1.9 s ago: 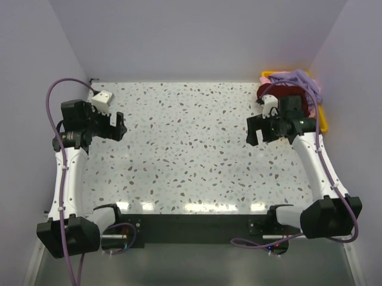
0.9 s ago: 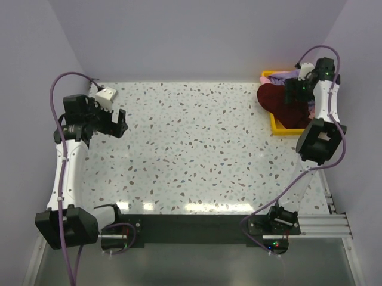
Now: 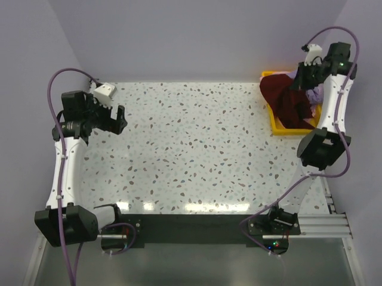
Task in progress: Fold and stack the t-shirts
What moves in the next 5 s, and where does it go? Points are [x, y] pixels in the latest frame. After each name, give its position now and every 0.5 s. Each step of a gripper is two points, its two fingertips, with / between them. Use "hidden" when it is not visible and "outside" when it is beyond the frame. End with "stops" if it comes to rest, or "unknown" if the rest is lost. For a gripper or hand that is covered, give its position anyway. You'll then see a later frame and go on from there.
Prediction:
dark red t-shirt: [287, 100] [269, 106] [227, 130] [192, 150] [192, 150] [192, 150] [192, 150] [192, 150] [192, 144] [196, 139] [200, 134]
robot's left gripper: [107, 115]/[127, 123] [105, 107]/[125, 114] [107, 106]/[127, 116] [141, 138]/[150, 150] [145, 154]/[151, 161] [144, 153]/[152, 160] [144, 153]/[153, 160] [144, 152]/[153, 159] [140, 151]/[150, 158] [143, 158]/[152, 165] [150, 163]/[151, 164]
robot's right gripper: [290, 88]/[290, 88] [261, 36]/[261, 36] [254, 83]/[267, 84] [234, 140]/[244, 136] [203, 173]/[208, 162] [182, 198]/[181, 183] [163, 194]/[164, 179] [165, 185]/[165, 185] [195, 128]/[195, 128] [239, 122]/[239, 122] [251, 122]/[251, 122]

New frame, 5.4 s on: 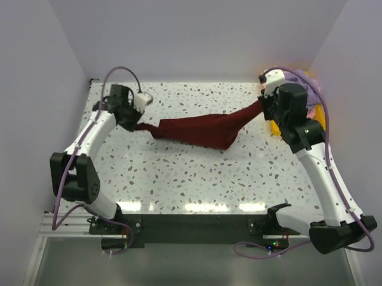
dark red t-shirt: [205, 128] [200, 103] [198, 93] [203, 109] [203, 128] [195, 138] [187, 148] [186, 150] [186, 150] [186, 137] [186, 132]
robot's left gripper: [136, 129]/[136, 129] [110, 63]/[110, 63] [92, 65]/[92, 65] [68, 77]/[68, 77] [78, 96]/[78, 96] [121, 113]/[121, 113] [113, 110]/[125, 113] [120, 139]/[130, 145] [123, 152]/[132, 157] [126, 133]/[136, 137] [188, 135]/[189, 153]
robot's right gripper: [267, 102]/[267, 102] [292, 37]/[293, 37] [309, 32]/[310, 32] [355, 34]/[356, 34] [333, 46]/[334, 46] [238, 66]/[243, 62] [231, 94]/[245, 81] [234, 123]/[244, 113] [236, 138]/[245, 129] [234, 115]/[245, 107] [247, 125]/[257, 120]

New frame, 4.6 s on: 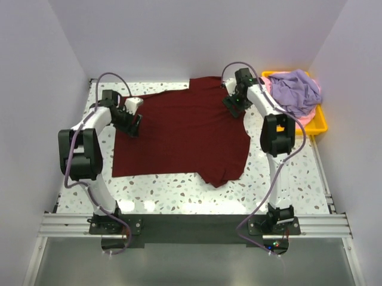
dark red t-shirt: [186, 132] [186, 132] [186, 132] [186, 132] [187, 132] [190, 137] [190, 138] [188, 137] [184, 136] [184, 136] [188, 140]
robot's left gripper: [129, 129]/[139, 135] [201, 146]/[199, 163] [223, 182]/[217, 195] [221, 185]/[220, 187] [227, 171]/[227, 172] [203, 171]/[201, 186] [148, 155]/[153, 164] [126, 161]/[132, 167] [120, 158]/[128, 166] [122, 164]/[128, 173] [121, 166]/[127, 174]
robot's right gripper: [235, 117]/[246, 108] [245, 133]/[253, 129] [240, 145]/[244, 144] [240, 147]/[244, 146] [241, 148]/[246, 147] [243, 148]/[248, 147] [245, 152]/[250, 150] [244, 166]/[249, 163] [241, 160]/[247, 157] [236, 172]/[240, 168] [243, 177]/[246, 173]

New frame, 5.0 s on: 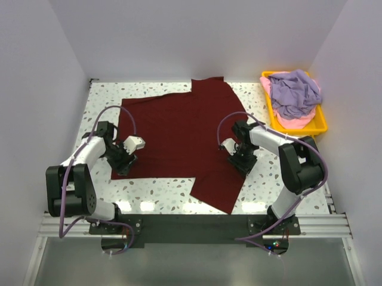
dark red t-shirt: [188, 140] [188, 140] [190, 146] [193, 152] stops
robot's left gripper: [122, 165]/[128, 173] [123, 158]/[130, 165] [123, 166]/[128, 172] [124, 130]/[131, 138] [130, 105]/[138, 109] [127, 111]/[134, 113] [128, 112]/[132, 114] [129, 104]/[129, 104] [129, 101]/[130, 101] [127, 99]/[134, 100] [126, 101]/[137, 103]
robot's right gripper: [243, 177]/[247, 173] [234, 161]/[238, 157] [241, 173]/[244, 168] [237, 134]/[243, 130] [233, 105]/[239, 103] [231, 107]/[238, 106] [232, 108]/[238, 106] [232, 107]/[239, 105] [232, 101]/[241, 98] [230, 95]/[241, 92] [229, 96]/[238, 95]

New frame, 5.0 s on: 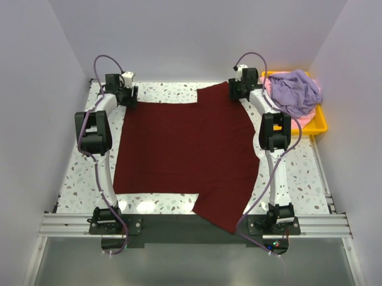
dark red t-shirt: [193, 152] [193, 152] [193, 152] [192, 151] [192, 151] [191, 151] [191, 153] [190, 159] [190, 163] stops
robot's left gripper: [126, 101]/[137, 103] [124, 97]/[136, 100] [124, 96]/[135, 100] [130, 100]/[135, 102] [135, 101]/[135, 101] [132, 100]/[132, 100] [129, 102]/[129, 102] [128, 113]/[128, 113] [127, 120]/[127, 120] [127, 117]/[127, 117] [127, 127]/[127, 127]
robot's right gripper: [229, 96]/[238, 95] [231, 96]/[231, 96] [231, 95]/[231, 95] [231, 95]/[231, 95] [232, 92]/[232, 92] [236, 88]/[236, 88] [239, 95]/[239, 95] [242, 107]/[242, 107] [242, 126]/[242, 126] [243, 117]/[243, 117] [244, 128]/[244, 128]

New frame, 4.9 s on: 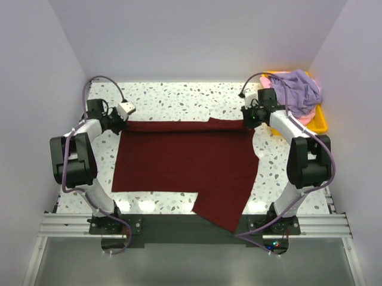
robot's left gripper: [127, 125]/[127, 125] [127, 130]/[127, 130] [125, 118]/[125, 118] [122, 125]/[125, 129] [120, 112]/[125, 119] [122, 115]/[128, 121] [123, 116]/[128, 123] [123, 120]/[128, 127] [122, 123]/[128, 130] stops
robot's right gripper: [244, 126]/[244, 126] [243, 133]/[243, 133] [243, 129]/[243, 129] [240, 137]/[245, 134] [238, 123]/[245, 120] [239, 129]/[246, 127] [241, 129]/[241, 129] [240, 139]/[240, 139] [239, 161]/[241, 157] [224, 140]/[229, 136] [219, 141]/[224, 137]

